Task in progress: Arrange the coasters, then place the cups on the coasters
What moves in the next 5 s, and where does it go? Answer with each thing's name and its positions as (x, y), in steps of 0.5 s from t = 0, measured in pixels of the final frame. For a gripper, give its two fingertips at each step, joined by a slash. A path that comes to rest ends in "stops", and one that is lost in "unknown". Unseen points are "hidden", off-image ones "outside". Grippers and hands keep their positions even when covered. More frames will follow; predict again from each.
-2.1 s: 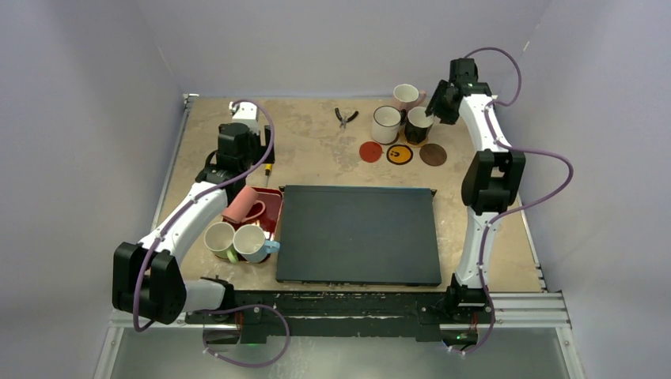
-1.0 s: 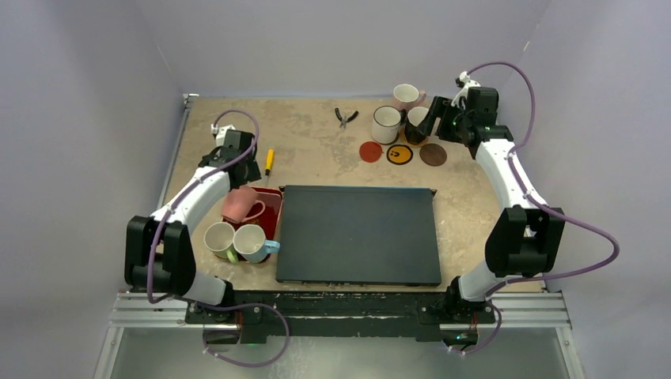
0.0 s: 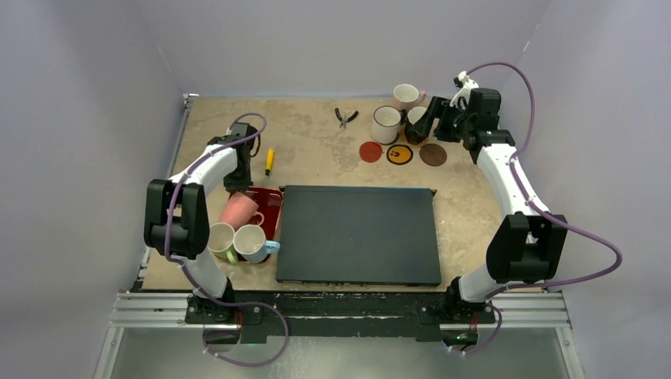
pink mug: (240, 210) (245, 211) (245, 212) (244, 214) (243, 217) (246, 219) (244, 218) (244, 219) (246, 221) (246, 216) (243, 197)
robot's left gripper: (236, 194)/(238, 194) (235, 186)/(235, 186) (233, 190)/(250, 188) (235, 202)/(250, 201) (236, 205)/(242, 205) (234, 203)/(234, 203) (230, 206)/(230, 206) (229, 211)/(229, 211) (230, 225)/(233, 224) (233, 228)/(234, 228) (228, 203)/(228, 203)

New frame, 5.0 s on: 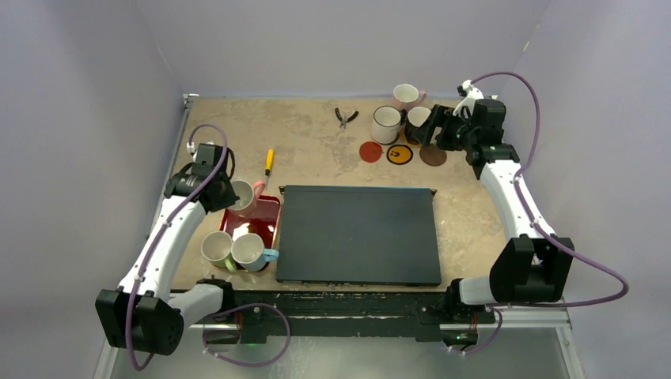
pink mug: (243, 197) (291, 174) (339, 151) (357, 144) (363, 144) (370, 144) stops
robot's left gripper: (228, 203)/(228, 203) (266, 168)/(266, 168) (329, 146)/(329, 146) (348, 142)/(348, 142) (357, 148)/(357, 148) (361, 139)/(362, 139) (360, 139)/(361, 139) (358, 140)/(359, 140) (359, 134)/(364, 134) (354, 132)/(370, 134) (331, 109)/(352, 112)
robot's right gripper: (415, 133)/(435, 136) (407, 133)/(430, 135) (415, 127)/(441, 131) (418, 127)/(444, 131) (419, 123)/(446, 127) (419, 123)/(445, 127) (419, 123)/(445, 127) (419, 123)/(445, 127) (419, 123)/(445, 128) (416, 128)/(442, 133) (394, 147)/(415, 152)

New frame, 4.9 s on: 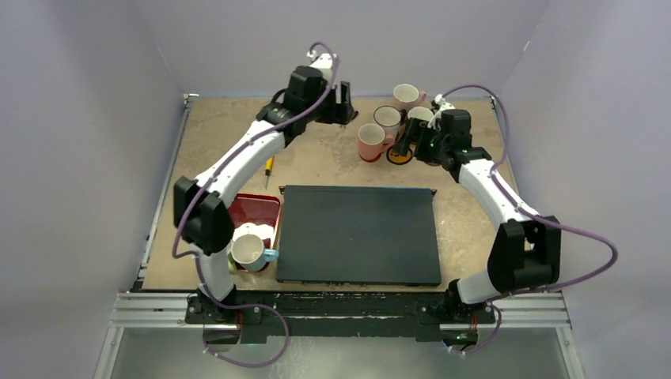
light blue mug: (251, 251) (251, 251) (251, 251) (251, 253) (251, 243) (265, 209) (277, 191) (286, 191) (287, 195) (290, 202) (294, 208)
robot's left gripper: (332, 109)/(353, 111) (262, 177)/(286, 177) (240, 225)/(255, 223) (254, 246)/(270, 244) (265, 239)/(265, 239) (275, 198)/(275, 198) (289, 175)/(289, 175) (294, 179)/(294, 179) (295, 185)/(295, 185) (297, 189)/(297, 189) (287, 183)/(306, 181)
robot's right gripper: (394, 147)/(416, 152) (381, 153)/(402, 157) (383, 154)/(403, 158) (384, 157)/(405, 160) (384, 156)/(405, 160) (381, 156)/(403, 159) (323, 166)/(343, 159) (313, 188)/(325, 169) (301, 208)/(308, 189) (296, 201)/(296, 200) (307, 213)/(308, 210)

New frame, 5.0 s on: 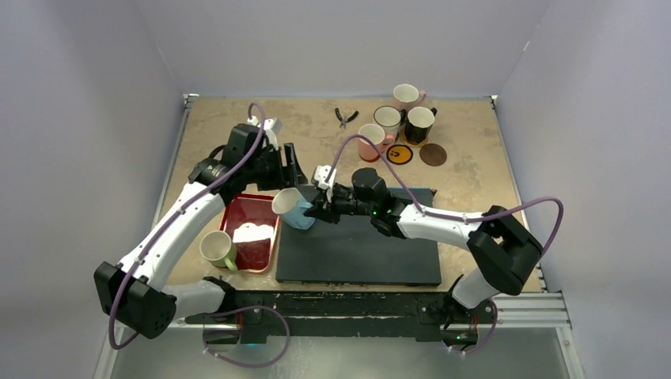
light blue mug: (294, 208) (300, 211) (306, 213) (312, 215) (317, 215) (319, 207) (322, 201) (332, 197) (342, 193) (362, 176) (383, 159)
robot's left gripper: (288, 183)/(307, 181) (294, 187)/(310, 192) (302, 196)/(310, 200) (309, 214)/(309, 215) (306, 211)/(306, 211) (304, 202)/(304, 202) (309, 202)/(309, 202) (314, 202)/(314, 202) (314, 194)/(330, 192) (272, 151)/(299, 149) (225, 147)/(253, 142)
robot's right gripper: (306, 212)/(306, 210) (327, 209)/(328, 207) (331, 217)/(331, 214) (332, 220)/(331, 217) (338, 209)/(342, 194) (340, 179)/(355, 171) (326, 185)/(346, 183) (330, 195)/(338, 194) (352, 189)/(352, 189) (405, 149)/(406, 149) (411, 138)/(411, 138)

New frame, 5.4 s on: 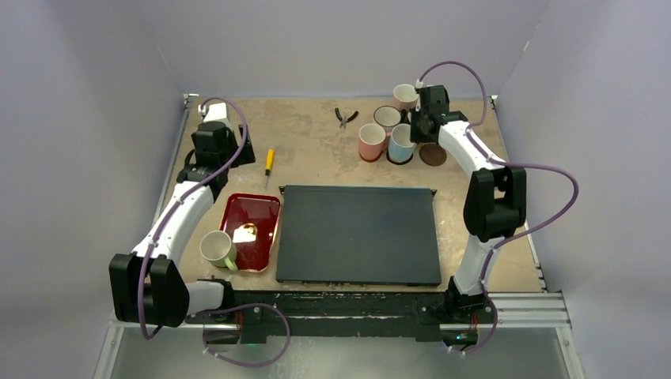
robot's right gripper: (414, 137)/(414, 137) (416, 138)/(417, 138) (417, 139)/(417, 139) (419, 135)/(419, 135) (419, 135)/(419, 135) (417, 136)/(417, 136) (414, 138)/(414, 138) (414, 139)/(414, 139) (411, 136)/(418, 137) (404, 132)/(420, 134) (425, 127)/(439, 130)

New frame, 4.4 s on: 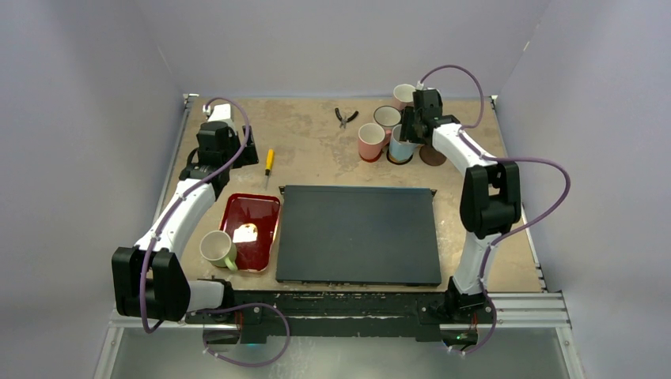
light green mug: (218, 249) (218, 249) (218, 249) (218, 249) (218, 249) (221, 242) (229, 222) (248, 204) (275, 189) (284, 185) (284, 185)
robot's left gripper: (226, 154)/(253, 150) (226, 155)/(253, 152) (226, 155)/(253, 152) (224, 179)/(248, 171) (213, 227)/(236, 216) (232, 249)/(241, 244) (241, 236)/(242, 235) (264, 175)/(264, 175) (300, 176)/(300, 175) stops
robot's right gripper: (404, 136)/(419, 137) (417, 121)/(433, 124) (427, 140)/(440, 143) (427, 141)/(439, 144) (429, 137)/(441, 140) (425, 139)/(437, 142) (425, 136)/(437, 138) (413, 126)/(431, 126) (312, 186)/(324, 168) (297, 214)/(309, 198) (298, 204)/(306, 196)

